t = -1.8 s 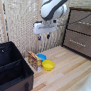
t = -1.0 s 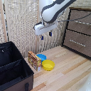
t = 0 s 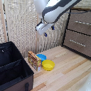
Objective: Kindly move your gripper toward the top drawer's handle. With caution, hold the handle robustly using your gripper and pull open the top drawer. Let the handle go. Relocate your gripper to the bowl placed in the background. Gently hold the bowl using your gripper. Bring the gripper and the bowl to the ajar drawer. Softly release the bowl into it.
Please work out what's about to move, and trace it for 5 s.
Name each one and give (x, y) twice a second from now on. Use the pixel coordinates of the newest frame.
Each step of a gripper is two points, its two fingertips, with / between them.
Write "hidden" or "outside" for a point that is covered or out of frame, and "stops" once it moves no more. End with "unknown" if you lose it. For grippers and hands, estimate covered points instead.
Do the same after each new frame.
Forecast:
gripper: (53, 30)/(47, 35) (54, 29)/(49, 36) (55, 25)/(50, 32) (61, 17)/(56, 25) (69, 15)/(64, 24) (74, 18)/(70, 26) (80, 19)/(75, 27) (78, 20)/(74, 28) (83, 21)/(79, 29) (87, 22)/(83, 30) (86, 23)/(84, 26)

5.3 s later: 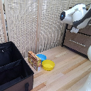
brown fabric drawer with metal handle: (81, 23) (79, 24) (77, 26) (76, 27) stops
gripper: (86, 23)/(86, 24) (82, 24)/(82, 25) (76, 26)/(75, 27) (72, 28)/(71, 30) (68, 28)/(65, 34) (63, 30)/(60, 38) (61, 34)/(57, 41) (59, 38)/(53, 44) (57, 39)/(51, 45) (55, 41)/(48, 45) (51, 43)/(44, 47)

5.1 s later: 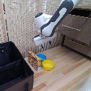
blue bowl: (41, 58) (41, 58) (41, 58) (41, 58) (41, 58) (41, 58) (41, 59) (40, 56) (39, 47) (40, 36) (43, 24)
gripper: (50, 44)/(43, 47) (53, 46)/(45, 48) (51, 50)/(44, 53) (50, 53)/(44, 55) (51, 57)/(45, 60) (51, 58)/(45, 60) (48, 59)/(45, 60) (45, 56)/(45, 56) (44, 46)/(44, 46) (46, 35)/(46, 35) (50, 24)/(49, 24)

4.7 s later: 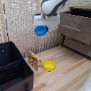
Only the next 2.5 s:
blue bowl: (41, 31) (44, 19) (50, 7) (59, 0) (69, 0) (74, 6)
gripper: (47, 31)/(47, 31) (51, 19)/(50, 19) (57, 7)/(56, 7) outside outside (82, 7)/(82, 7)

